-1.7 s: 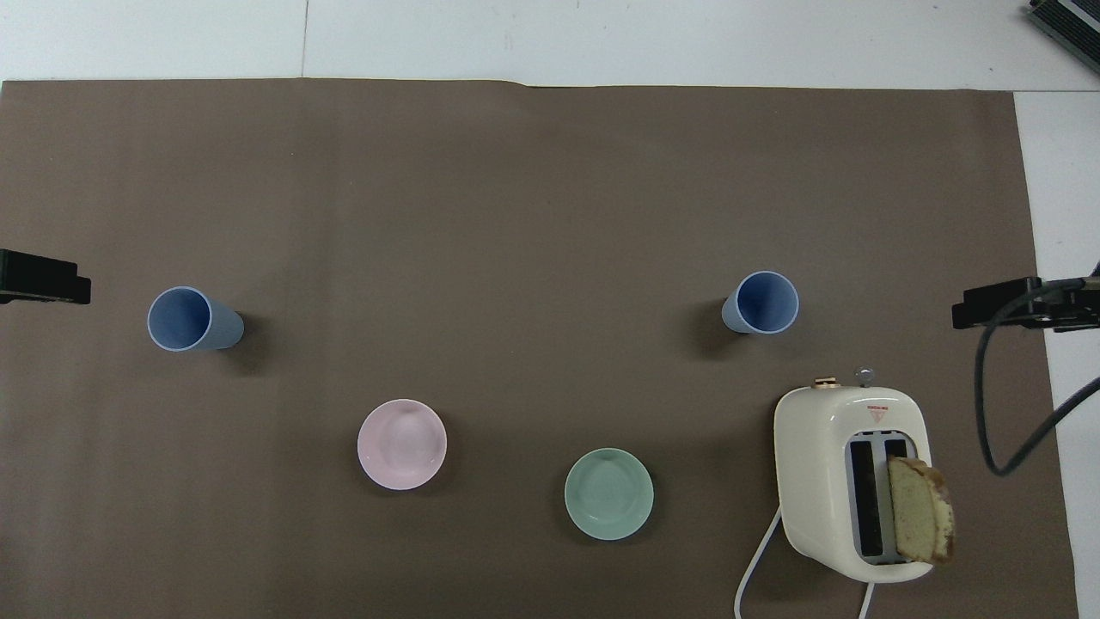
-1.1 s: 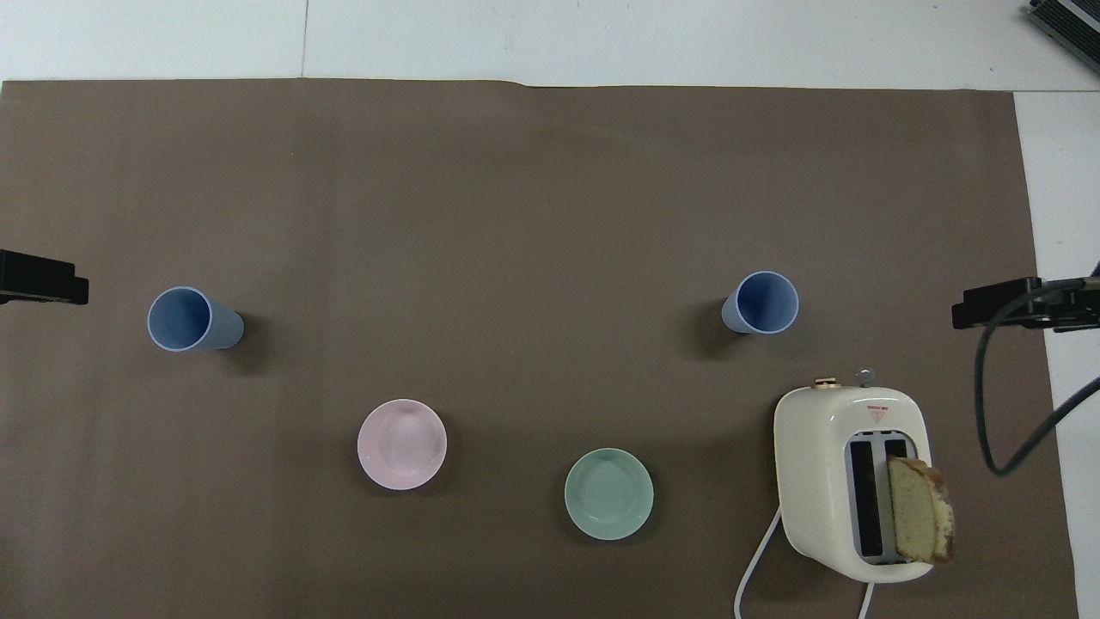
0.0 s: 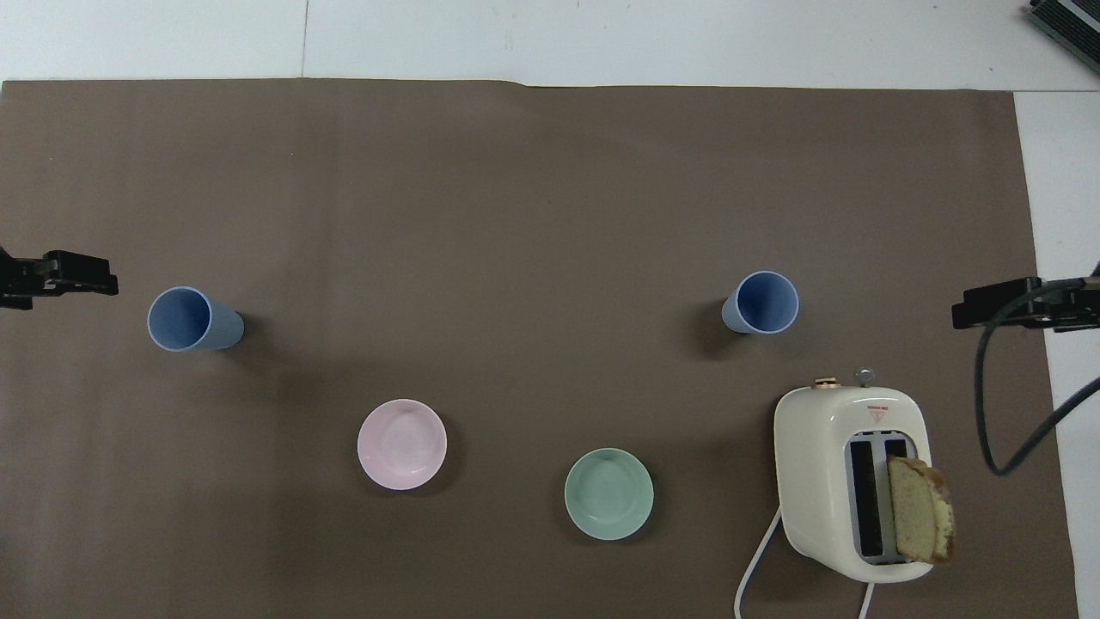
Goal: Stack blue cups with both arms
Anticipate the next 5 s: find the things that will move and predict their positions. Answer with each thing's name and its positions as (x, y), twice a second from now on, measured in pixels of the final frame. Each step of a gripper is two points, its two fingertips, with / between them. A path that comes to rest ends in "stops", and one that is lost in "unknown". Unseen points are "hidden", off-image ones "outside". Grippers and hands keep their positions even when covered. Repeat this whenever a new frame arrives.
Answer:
blue cup: (192, 320) (192, 320) (192, 320) (185, 298) (214, 248) (387, 247) (496, 264) (517, 278) stops
robot's left gripper: (104, 282)/(23, 297) (163, 303)/(93, 316) (179, 317)/(121, 329) (163, 317)/(159, 318) (156, 242)/(153, 243) (372, 251)/(369, 252) (471, 266)/(468, 267) (491, 280)/(488, 281) (496, 265)/(460, 272) (415, 212)/(346, 233) (271, 213)/(191, 226)
robot's right gripper: (1054, 320)/(960, 317) (1054, 320)/(960, 317) (1054, 320)/(960, 317) (1054, 320)/(960, 317) (1054, 320)/(960, 317) (1054, 320)/(960, 317) (1054, 320)/(960, 317) (1054, 320)/(960, 317) (1051, 321)/(958, 318) (951, 317)/(873, 316) (862, 300)/(796, 302)

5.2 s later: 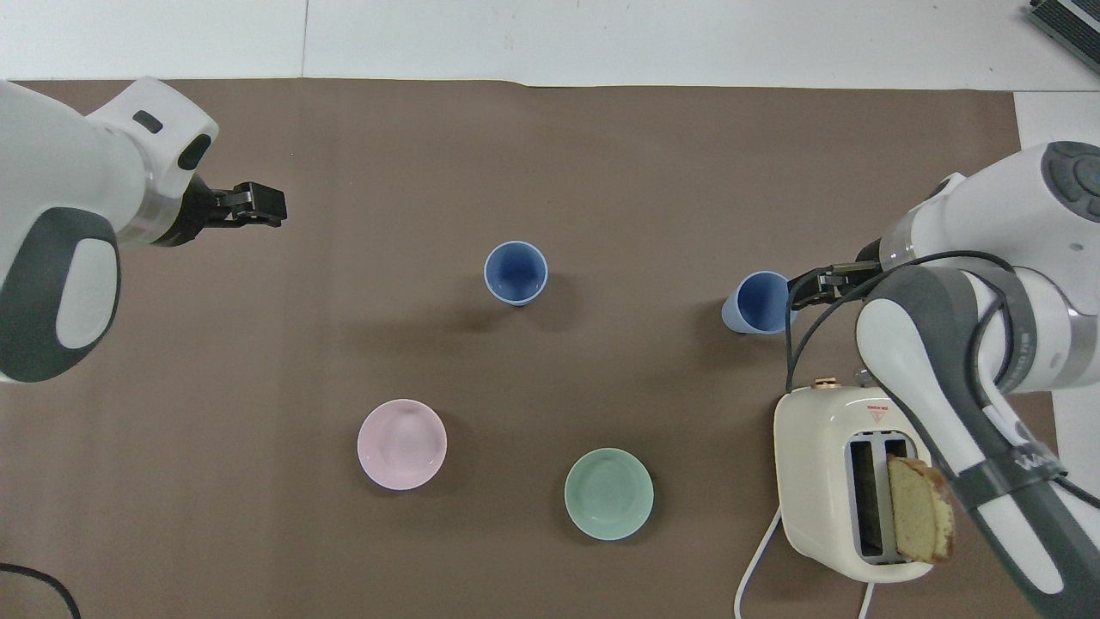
blue cup: (760, 304) (760, 304) (760, 304) (764, 296) (709, 271) (590, 256) (528, 263) (519, 262) stops
robot's left gripper: (239, 218)/(157, 227) (160, 240)/(70, 240) (108, 275)/(4, 274) (100, 286)/outside (109, 296)/(6, 297) (112, 299)/(9, 298) (107, 304)/(3, 300) (109, 304)/(6, 300) (100, 305)/outside stops
robot's right gripper: (854, 297)/(790, 299) (828, 293)/(768, 295) (799, 300)/(771, 301) (791, 284)/(788, 284) (726, 263)/(722, 263) (623, 260)/(619, 259) (560, 269)/(557, 269) (549, 266)/(546, 265) stops

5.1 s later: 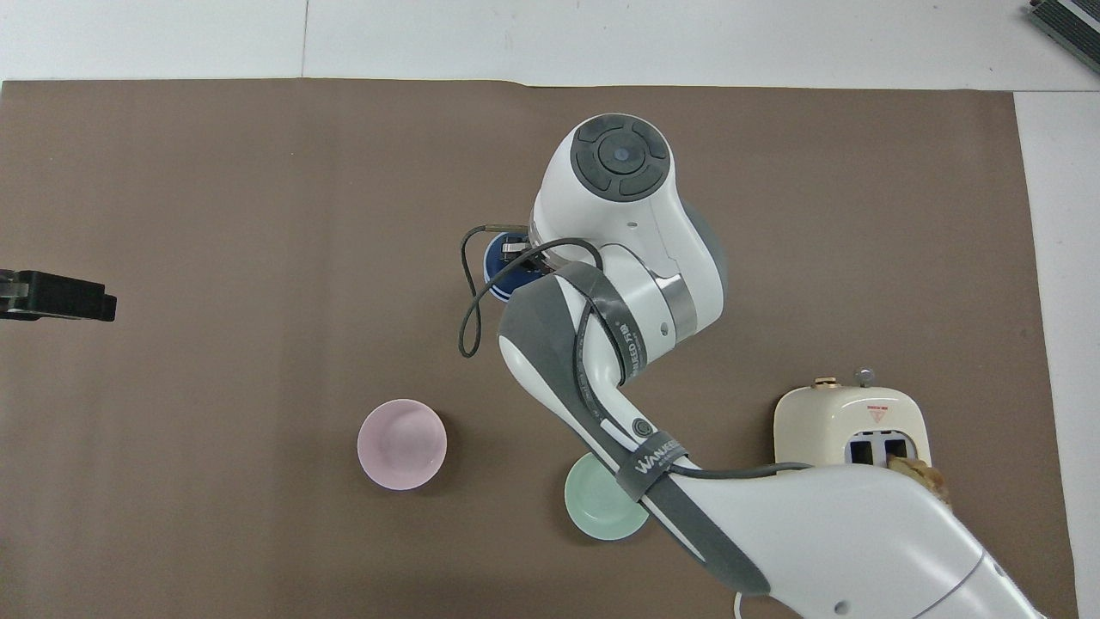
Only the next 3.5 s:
robot's right gripper: (550, 273)/(545, 272) (578, 273)/(522, 266) (693, 220)/(620, 208) (824, 204)/(742, 204) (961, 223)/(870, 227) (1018, 241)/(926, 238) stops

